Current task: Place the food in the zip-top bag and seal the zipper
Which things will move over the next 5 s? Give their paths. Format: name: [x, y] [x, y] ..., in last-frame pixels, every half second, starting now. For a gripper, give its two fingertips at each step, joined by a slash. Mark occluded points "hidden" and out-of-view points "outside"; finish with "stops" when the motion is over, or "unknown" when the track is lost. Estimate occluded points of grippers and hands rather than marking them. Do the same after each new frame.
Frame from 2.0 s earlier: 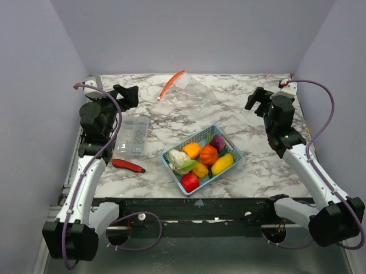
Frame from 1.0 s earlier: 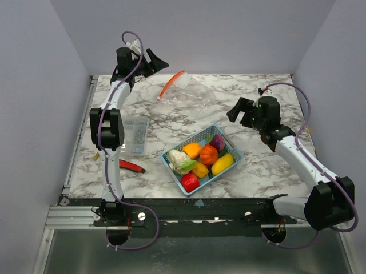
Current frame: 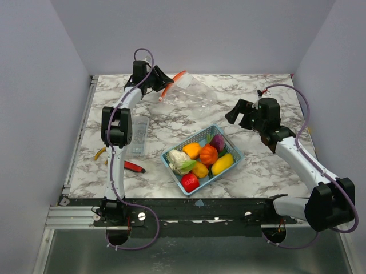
clear zip-top bag with orange zipper: [189, 91] [194, 93] [174, 88] [171, 97] [169, 104] [172, 106] [173, 107] [173, 110] stops
robot's left gripper: [168, 85]/[172, 81] [173, 85]/[173, 85] [162, 73]/[163, 73] [162, 92]/[162, 92] [173, 105]/[173, 105] [177, 106]/[177, 106] [168, 104]/[177, 106] [160, 84]/[175, 89] [168, 86]/[176, 90] [171, 91]/[172, 92] [165, 99]/[165, 100]
robot's right gripper: [227, 115]/[243, 119] [224, 119]/[239, 125] [223, 116]/[238, 124] [201, 101]/[217, 109] [190, 83]/[205, 92] [180, 95]/[191, 101] [184, 104]/[184, 104] [183, 103]/[183, 103] [183, 101]/[183, 101] [185, 103]/[185, 103] [185, 105]/[190, 106]

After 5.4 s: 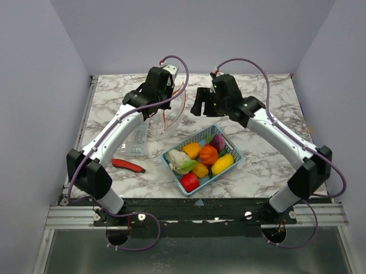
small orange pumpkin: [209, 155] [209, 155] [208, 155] [208, 154] [202, 140] [195, 124] [185, 108] [182, 106] [181, 109] [179, 112] [173, 123]
robot's left gripper: [167, 101]/[167, 101] [170, 102]/[170, 102] [170, 102]/[171, 103] [171, 103]/[171, 103] [171, 103]/[172, 103] [172, 103]/[172, 103] [171, 103]/[172, 103] [172, 104]/[173, 104] [172, 104]/[172, 104] [172, 104]/[172, 104] [171, 107]/[171, 107]
robot's right gripper: [191, 111]/[206, 111] [204, 148]/[220, 147] [200, 149]/[217, 149] [200, 151]/[216, 151] [202, 151]/[212, 151] [192, 124]/[203, 124] [183, 102]/[191, 99] [178, 104]/[185, 104] [178, 107]/[186, 107] [171, 104]/[186, 105] [184, 110]/[201, 108]

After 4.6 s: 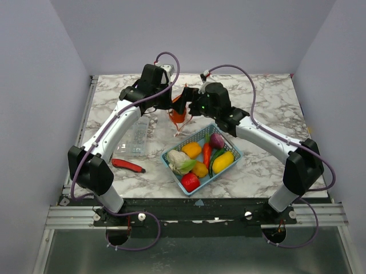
small orange pumpkin: [178, 114] [170, 127] stops
purple onion: [216, 141] [216, 141] [216, 141] [216, 141] hidden hidden [188, 104] [184, 108] [181, 113] [176, 115] [169, 117]
robot's right gripper: [172, 106]/[188, 106] [193, 120]/[211, 119] [210, 138]/[227, 137] [209, 137]/[224, 135] [213, 139]/[220, 137] [209, 127]/[217, 127] [192, 108]/[198, 108] [183, 105]/[189, 106] [181, 110]/[188, 110] [178, 109]/[190, 110] [188, 113]/[201, 113]

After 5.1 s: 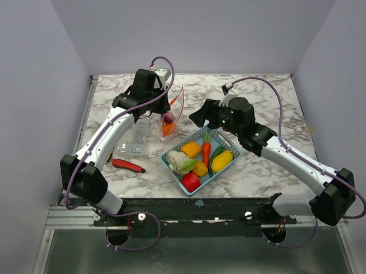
yellow potato: [199, 168] [199, 168] [199, 168] [199, 167] [200, 162] [199, 142] [188, 112] [185, 111] [182, 110] [170, 120] [166, 128]
robot's right gripper: [190, 116]/[203, 116] [203, 148]/[214, 147] [200, 163]/[210, 162] [195, 169]/[207, 167] [199, 165]/[205, 164] [199, 148]/[205, 147] [185, 113]/[190, 112] [177, 111]/[182, 111] [181, 115]/[187, 116] [175, 114]/[187, 116] [187, 123]/[200, 123]

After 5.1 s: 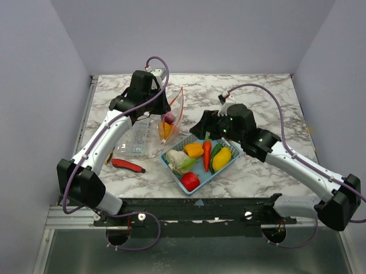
red tomato: [190, 181] [190, 181] [190, 181] [191, 182] [193, 178] [197, 170] [193, 151] [179, 114] [178, 115] [171, 112] [168, 118]
robot's right gripper: [190, 130]/[204, 129] [195, 172]/[207, 167] [191, 185]/[202, 177] [186, 182]/[197, 174] [188, 179]/[195, 175] [195, 169]/[204, 164] [186, 144]/[196, 140] [177, 111]/[188, 109] [176, 113]/[186, 112] [166, 110]/[180, 107] [172, 109]/[187, 107]

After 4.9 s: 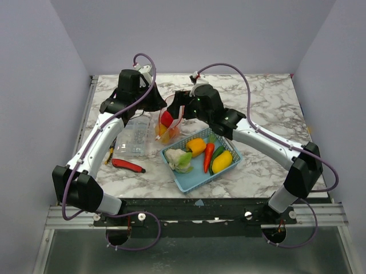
clear zip-top bag with orange zipper: [168, 119] [168, 117] [169, 107] [165, 110] [166, 120] stops
small orange pumpkin: [172, 132] [172, 131] [175, 120] [166, 121] [169, 133] stops
yellow potato: [162, 134] [162, 132] [161, 124] [155, 126] [159, 137] stops
red tomato: [168, 118] [168, 117] [169, 105] [165, 107] [167, 119] [169, 119] stops
yellow-orange bell pepper: [196, 147] [196, 147] [196, 147] [196, 147] [196, 147] [196, 147] [196, 147] [195, 147] [195, 147] [193, 138] [188, 123]
robot's left gripper: [166, 104]/[166, 104] [166, 104]/[166, 104] [165, 94]/[165, 94] [167, 93]/[167, 93] [163, 104]/[163, 104] [165, 104]/[165, 104] [165, 104]/[165, 104] [166, 105]/[166, 105] [166, 105]/[166, 105] [167, 105]/[167, 105] [170, 106]/[170, 106]
robot's right gripper: [169, 108]/[185, 106] [176, 113]/[179, 113] [174, 102]/[174, 102] [175, 106]/[175, 106] [174, 110]/[179, 110] [196, 113]/[211, 111] [196, 142]/[212, 136] [190, 149]/[206, 143] [191, 150]/[203, 145] [194, 141]/[207, 135] [184, 126]/[195, 117]

